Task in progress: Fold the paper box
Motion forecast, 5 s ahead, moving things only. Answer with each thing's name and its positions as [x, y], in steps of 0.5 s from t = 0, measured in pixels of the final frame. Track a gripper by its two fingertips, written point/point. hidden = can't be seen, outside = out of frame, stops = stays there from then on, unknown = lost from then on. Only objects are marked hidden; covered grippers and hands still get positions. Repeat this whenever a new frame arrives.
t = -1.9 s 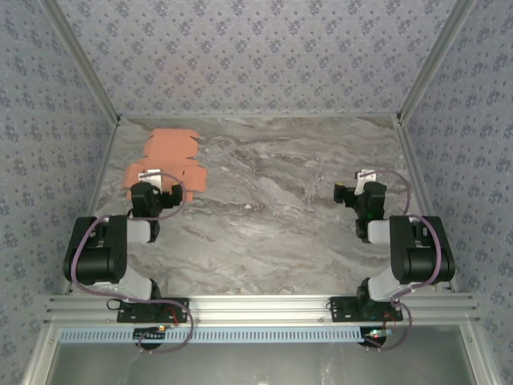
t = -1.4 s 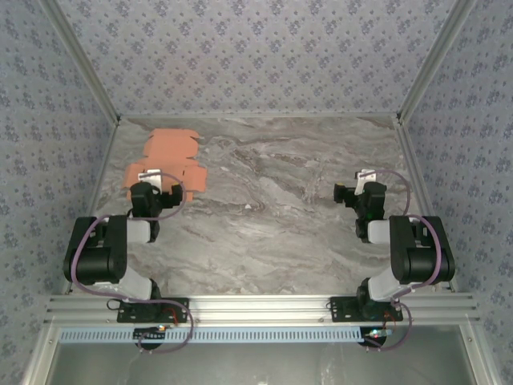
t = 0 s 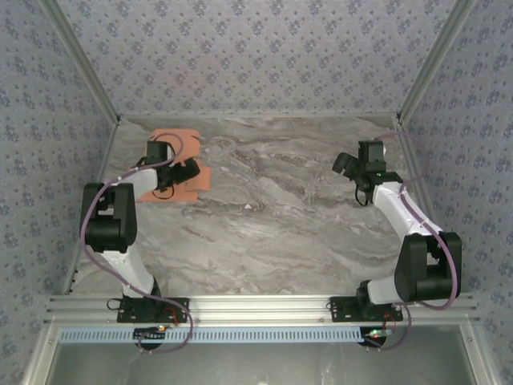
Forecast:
orange paper box: [171, 168] [229, 174] [261, 182] [261, 182] [261, 182] [278, 196] [282, 199] [283, 200] [285, 195] [279, 186] [272, 179]
robot's left gripper: [173, 182]/[194, 170] [234, 184]/[254, 176] [255, 182]/[274, 174] [209, 182]/[232, 176] [217, 182]/[237, 180] [250, 208]/[267, 206] [255, 212]/[269, 212] [255, 218]/[266, 218] [266, 217]/[266, 217] [263, 193]/[263, 193] [264, 178]/[264, 178]
robot's right gripper: [342, 163]/[367, 176] [338, 161]/[362, 175] [335, 170]/[354, 183] [296, 176]/[315, 186] [280, 177]/[298, 189] [296, 177]/[311, 194] [316, 172]/[331, 190] [305, 184]/[320, 200] [305, 179]/[320, 195] [322, 159]/[340, 173] [306, 166]/[310, 191]

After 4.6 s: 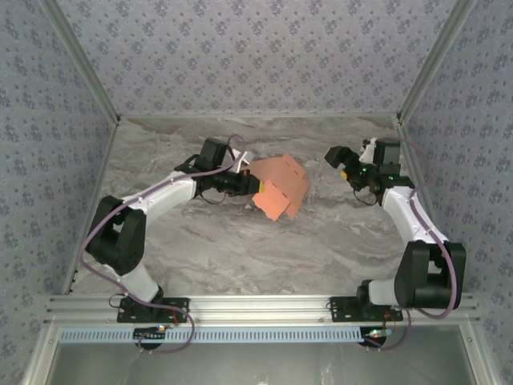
orange paper box: [276, 183] [271, 178] [269, 175] [270, 174] [291, 142] [277, 165] [269, 193] [269, 196] [269, 197] [256, 209] [273, 220]
robot's left gripper: [263, 190]/[263, 190] [264, 176]/[264, 176] [264, 174]/[264, 174] [259, 176]/[265, 172] [235, 168]/[249, 161] [193, 177]/[211, 164] [198, 199]/[214, 184] [221, 205]/[239, 197] [211, 200]/[229, 192] [190, 172]/[209, 162] [202, 180]/[220, 175]
robot's right gripper: [325, 157]/[340, 173] [301, 166]/[304, 192] [293, 166]/[292, 183] [297, 165]/[297, 170] [304, 129]/[305, 129] [272, 171]/[272, 170] [271, 217]/[270, 197] [314, 177]/[330, 178] [303, 212]/[308, 214] [297, 196]/[297, 195] [293, 185]/[293, 183]

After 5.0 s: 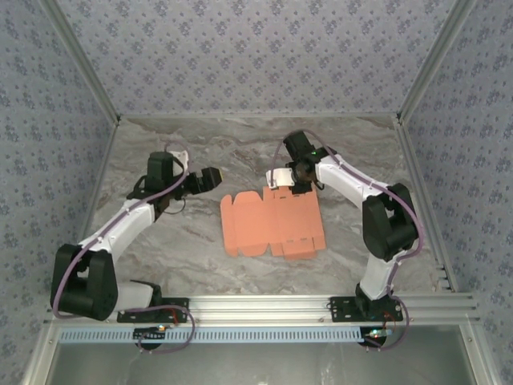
orange paper box: [273, 220] [273, 220] [273, 221] [274, 222] [273, 222] [272, 221] [274, 215] [280, 206] [281, 205] [283, 203] [285, 201]
robot's left gripper: [202, 181]/[220, 175] [225, 182]/[243, 182] [272, 164]/[284, 177] [280, 185]/[283, 190] [275, 190]/[276, 190] [251, 179]/[251, 179] [249, 179]/[249, 179] [241, 177]/[247, 179] [224, 179]/[236, 184] [237, 177]/[249, 185] [242, 188]/[245, 190]
robot's right gripper: [293, 185]/[292, 182] [288, 177]/[298, 150] [334, 158]/[361, 164] [333, 163]/[356, 172] [324, 167]/[345, 176] [293, 169]/[308, 159] [284, 186]/[292, 177] [285, 184]/[286, 182] [281, 182]/[281, 180] stops

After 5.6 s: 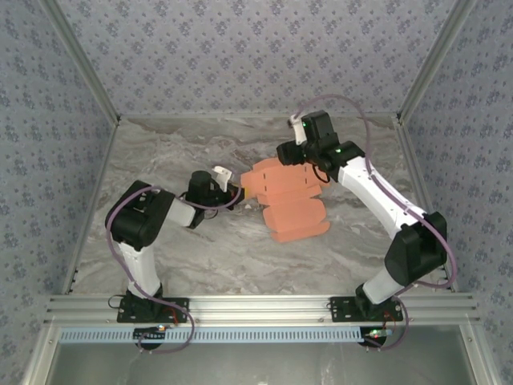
orange paper box: [289, 197] [286, 197] [283, 197] [281, 197] [282, 195] [288, 195] [292, 195] [293, 191] [296, 189] [292, 186] [287, 183]
robot's left gripper: [247, 189]/[247, 189] [242, 190]/[242, 190] [242, 190]/[242, 190] [239, 190]/[239, 190] [234, 189]/[243, 192] [231, 188]/[244, 193] [234, 174]/[247, 179] [241, 178]/[253, 182] [249, 178]/[260, 185] [241, 196]/[253, 203] [235, 200]/[248, 207]
robot's right gripper: [282, 151]/[300, 145] [256, 159]/[270, 172] [254, 158]/[265, 174] [270, 161]/[274, 170] [271, 161]/[272, 162] [273, 169]/[273, 169] [271, 164]/[271, 165] [272, 167]/[272, 168] [273, 168]/[273, 169] [274, 165]/[274, 165] [272, 159]/[273, 159]

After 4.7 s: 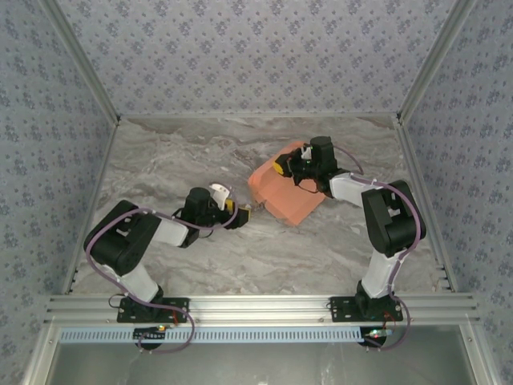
orange paper box: [289, 184] [286, 182] [284, 183] [284, 186] [281, 193] [275, 201] [273, 204] stops
robot's left gripper: [237, 205]/[250, 211] [238, 193]/[250, 199] [244, 191]/[252, 195] [248, 190]/[257, 194] [248, 185]/[256, 188] [250, 183]/[255, 184] [251, 181]/[254, 182] [251, 180]/[253, 181] [251, 180]/[253, 181] [249, 183]/[253, 184] [242, 187]/[252, 191]
robot's right gripper: [273, 162]/[273, 163] [272, 161]/[272, 162] [268, 165]/[268, 165] [270, 168]/[270, 169] [269, 172]/[269, 173] [270, 179]/[270, 180] [270, 183]/[272, 188] [280, 171]/[289, 179] [272, 146]/[286, 144] [262, 172]/[272, 170] [261, 180]/[269, 177]

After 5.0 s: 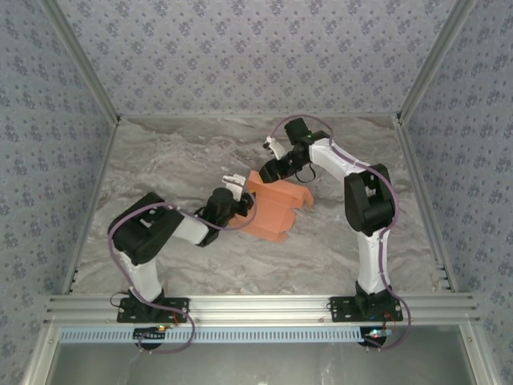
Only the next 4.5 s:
orange paper box: [270, 205] [270, 205] [268, 209] [266, 212] [266, 213] [253, 205] [236, 197] stops
robot's left gripper: [243, 187]/[252, 190] [231, 179]/[246, 185] [245, 185]/[255, 191] [253, 186]/[255, 187] [252, 186]/[253, 187] [239, 181]/[240, 181] [224, 176]/[225, 176] [226, 180]/[227, 180] [230, 181]/[231, 181] [223, 173]/[224, 173]
robot's right gripper: [261, 180]/[269, 177] [261, 180]/[269, 177] [260, 181]/[268, 180] [261, 186]/[268, 186] [260, 184]/[269, 186] [275, 178]/[288, 169] [292, 179]/[304, 168] [282, 193]/[290, 178] [262, 202]/[268, 185] [257, 201]/[265, 183]

